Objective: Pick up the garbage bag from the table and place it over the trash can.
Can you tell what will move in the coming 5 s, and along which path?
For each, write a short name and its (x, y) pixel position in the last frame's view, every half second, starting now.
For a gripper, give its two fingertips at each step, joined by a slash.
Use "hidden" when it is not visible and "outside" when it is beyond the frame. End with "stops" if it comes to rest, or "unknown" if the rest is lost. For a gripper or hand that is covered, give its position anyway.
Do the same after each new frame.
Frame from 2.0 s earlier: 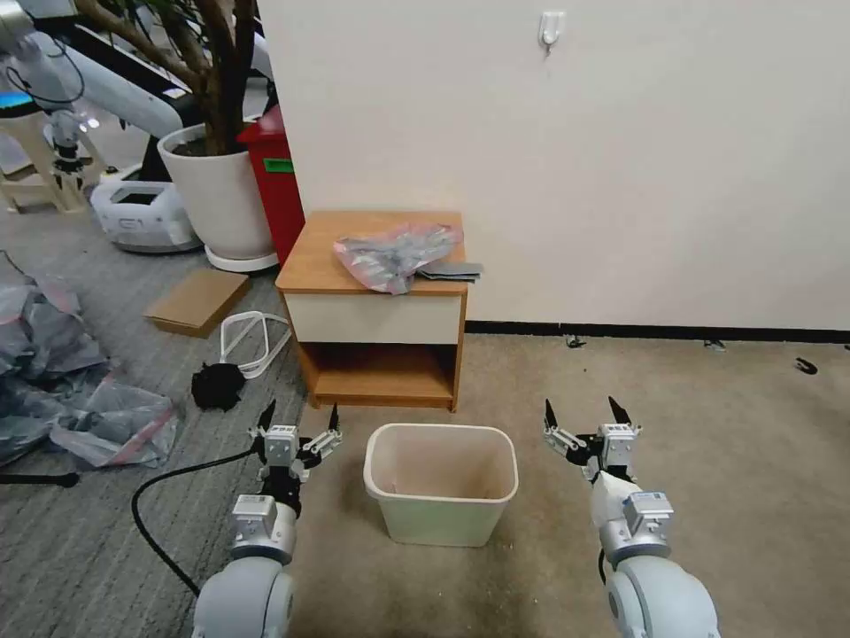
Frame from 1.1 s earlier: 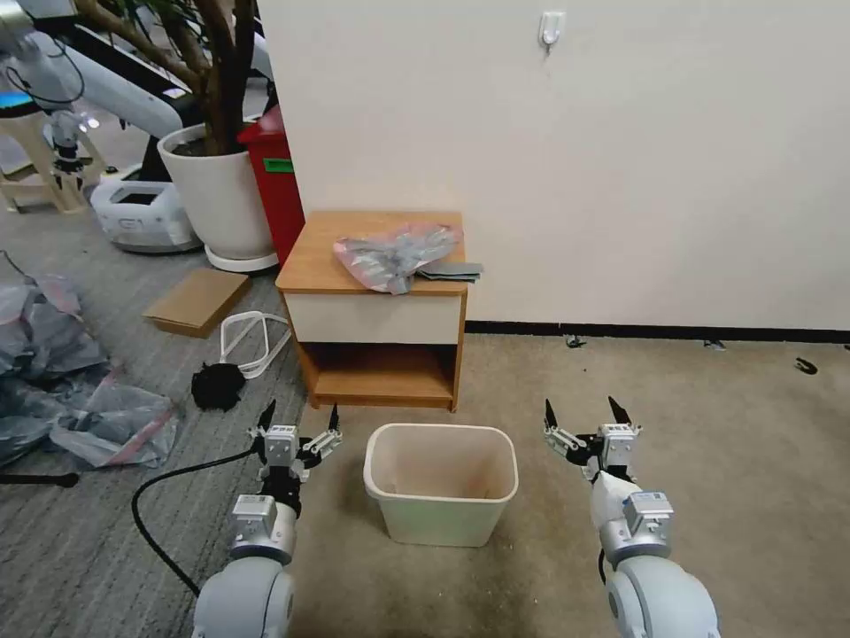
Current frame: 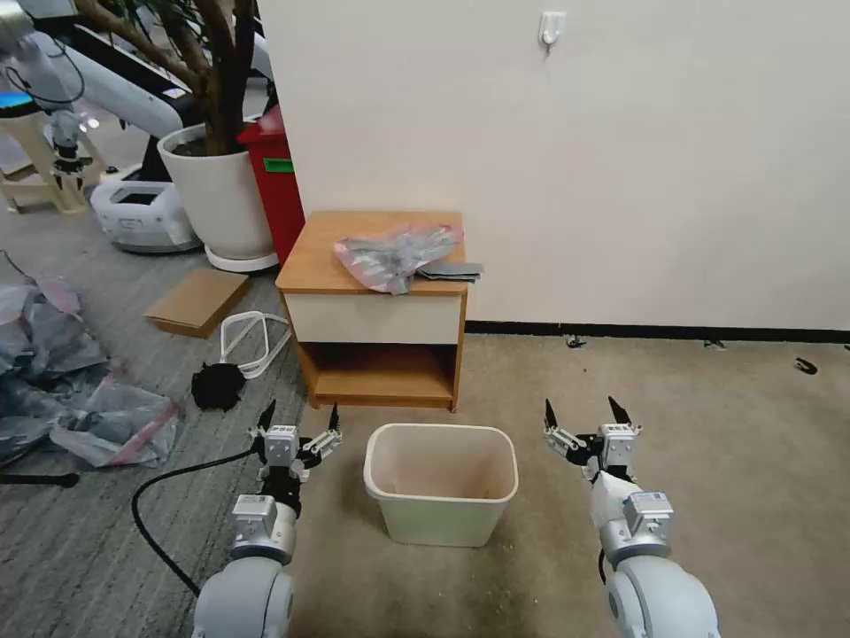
robot's left gripper: (276, 404)/(336, 406) (276, 404)/(336, 406) (222, 385)/(291, 380) (231, 394)/(296, 394) (219, 397)/(286, 395) (205, 408)/(273, 403) (193, 414)/(263, 407) (188, 418)/(258, 410) (183, 420)/(254, 411) stops
robot's right gripper: (610, 400)/(549, 402) (611, 399)/(549, 401) (649, 391)/(582, 385) (624, 362)/(566, 350) (549, 338)/(518, 307) (494, 311)/(484, 267) (469, 301)/(460, 258) (469, 296)/(458, 255) (467, 288)/(457, 249) (464, 275)/(459, 258) (467, 263)/(467, 263)

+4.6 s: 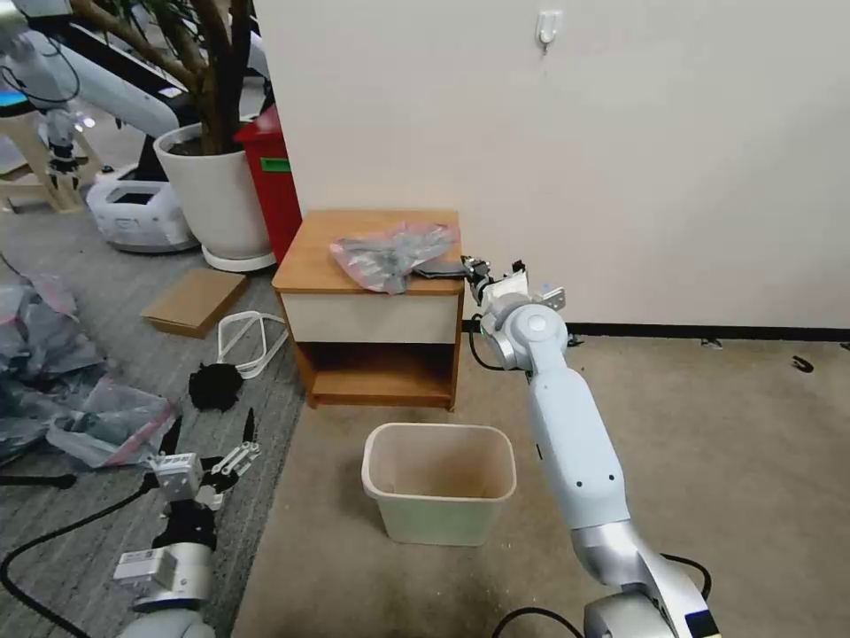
grey garbage bag with pink drawstring: (402, 258) (408, 257) (418, 263) (411, 284) (397, 352) (381, 434) (364, 449) (367, 447) (372, 448) stops
robot's left gripper: (181, 421)/(251, 412) (184, 424)/(254, 415) (186, 423)/(256, 415) (184, 421)/(254, 413) (182, 419)/(252, 412) (187, 419)/(256, 411) (189, 419)/(258, 412) (193, 417)/(262, 411) (195, 417)/(263, 411) (203, 417)/(270, 413) (222, 416)/(288, 416)
robot's right gripper: (464, 271)/(461, 258) (470, 263)/(470, 263) (484, 269)/(484, 269) (479, 285)/(479, 285) (470, 326)/(470, 326) (431, 416)/(431, 416) (439, 425)/(439, 425) (444, 436)/(444, 436) (470, 436)/(443, 431) (520, 432)/(466, 426) (531, 415)/(476, 412)

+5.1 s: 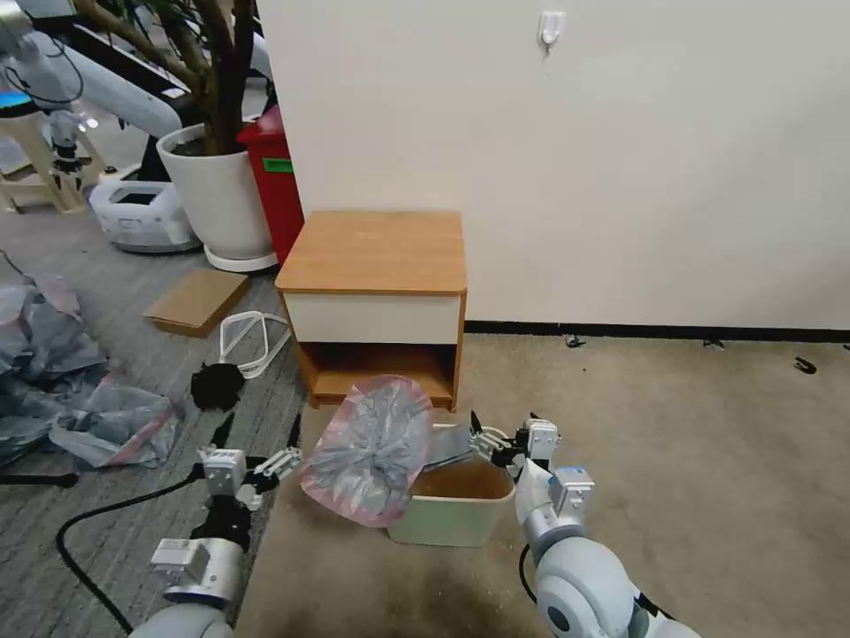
grey garbage bag with pink drawstring: (377, 449) (380, 449) (382, 449) (385, 449) (388, 448) (392, 447) (396, 444) (395, 443) (397, 443) (402, 443) (407, 444)
robot's left gripper: (233, 417)/(298, 417) (293, 438)/(349, 441) (298, 442)/(353, 445) (308, 434)/(361, 439) (317, 424)/(368, 430) (333, 416)/(382, 422) (328, 411)/(379, 417) (313, 404)/(365, 412) (349, 412)/(400, 420) (349, 444)/(402, 450) (347, 454)/(398, 460)
robot's right gripper: (530, 414)/(475, 412) (534, 409)/(479, 407) (536, 411)/(482, 407) (538, 411)/(485, 407) (537, 415)/(484, 409) (542, 419)/(489, 413) (548, 420)/(495, 413) (551, 422)/(497, 414) (552, 424)/(498, 416) (548, 427)/(496, 419) (543, 427)/(496, 420)

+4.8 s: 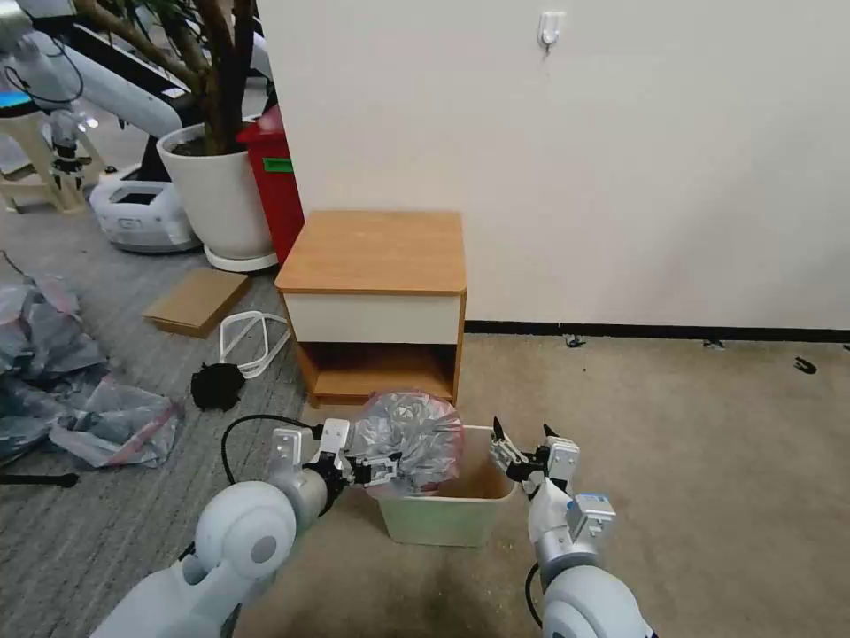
robot's left gripper: (348, 451)/(400, 456) (350, 457)/(401, 463) (357, 462)/(398, 465) (365, 464)/(395, 466) (379, 465)/(382, 465) (381, 457)/(383, 457) (379, 446)/(381, 446) (383, 447)/(385, 447) stops
robot's right gripper: (545, 428)/(497, 420) (544, 427)/(499, 420) (543, 426)/(504, 420) (543, 426)/(507, 420) (546, 423)/(511, 417) (526, 391)/(483, 394) (464, 424)/(421, 451) (452, 443)/(421, 461) (453, 444)/(426, 460) (436, 447)/(432, 450) (436, 445)/(434, 447)

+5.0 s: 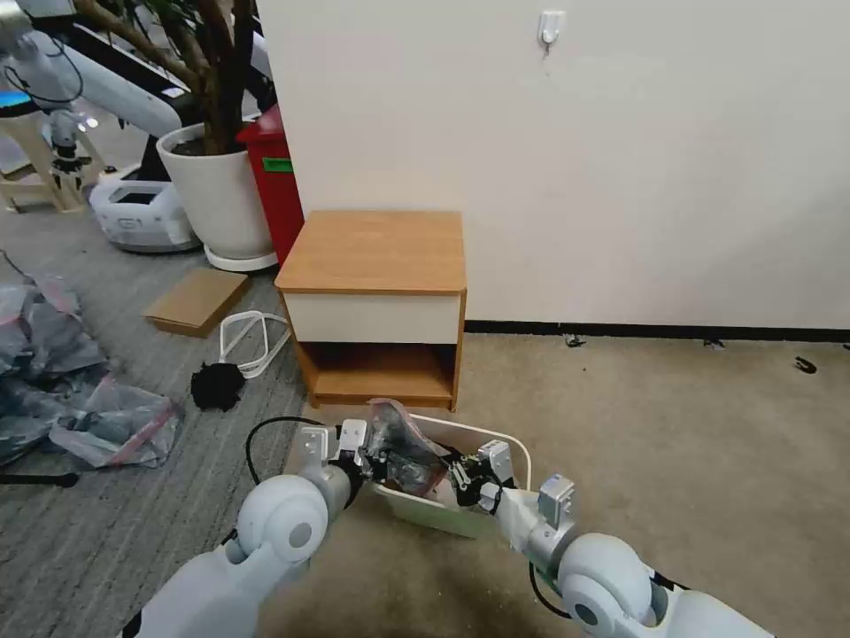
grey garbage bag with pink drawstring: (405, 451) (409, 451) (416, 454) (429, 458) (441, 458) (451, 462) (459, 466) (459, 454) (465, 452) (464, 448) (461, 443)
pale green trash can: (449, 475) (454, 475) (455, 479) (456, 481) (464, 486) (471, 497) (475, 504) (469, 485) (469, 485) (462, 479) (453, 469)
robot's left gripper: (386, 450)/(388, 450) (392, 450)/(394, 450) (393, 452)/(394, 453) (394, 456)/(396, 456) (399, 453)/(401, 454) (413, 449)/(415, 450) (421, 444)/(423, 445) (415, 430)/(416, 431) (414, 426)/(416, 427) (413, 429)/(414, 431) (402, 409)/(403, 410)
robot's right gripper: (436, 445)/(434, 447) (435, 447)/(435, 447) (447, 435)/(447, 435) (463, 419)/(463, 419) (485, 413)/(485, 413) (491, 421)/(491, 421) (507, 430)/(507, 430) (517, 439)/(517, 439) (529, 434)/(529, 434) (533, 441)/(533, 441) (539, 450)/(539, 450)

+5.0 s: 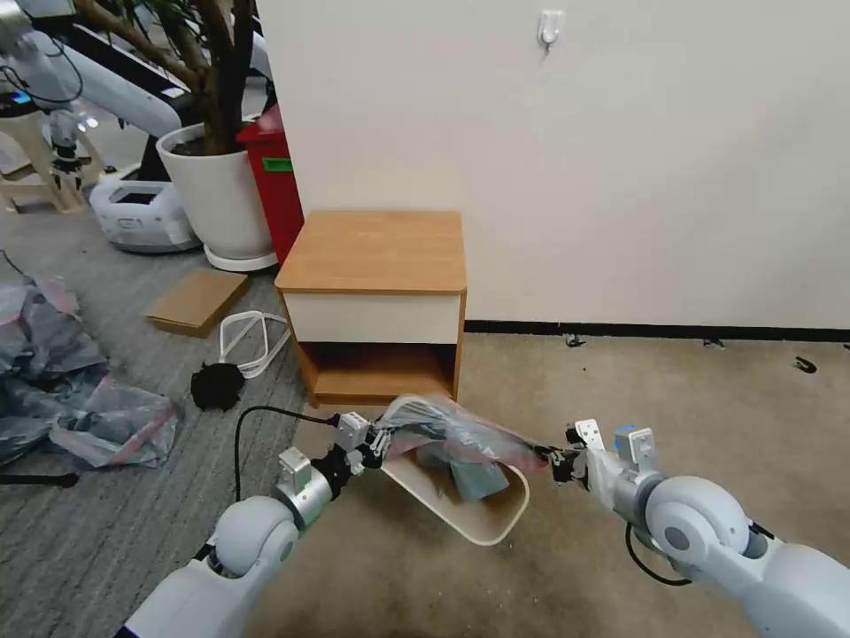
grey garbage bag with pink drawstring: (461, 443) (456, 423) (456, 423) (458, 419) (459, 414) (458, 411) (457, 409) (462, 404) (468, 399) (473, 396) (474, 396)
pale green trash can: (453, 469) (456, 445) (457, 443) (457, 438) (452, 433) (448, 430) (445, 428) (451, 425) (458, 421) stops
robot's left gripper: (402, 409)/(403, 410) (397, 402)/(399, 403) (397, 404)/(398, 404) (394, 401)/(395, 401) (390, 400)/(391, 400) (388, 403)/(390, 403) (386, 406)/(388, 406) (386, 400)/(388, 400) (397, 398)/(398, 398) stops
robot's right gripper: (539, 450)/(539, 450) (528, 447)/(527, 447) (538, 436)/(538, 436) (548, 426)/(548, 426) (569, 415)/(549, 420) (587, 409)/(540, 416) (595, 393)/(543, 398) (522, 436)/(475, 418) (494, 437)/(456, 412) (504, 433)/(469, 409) (498, 425)/(477, 411)

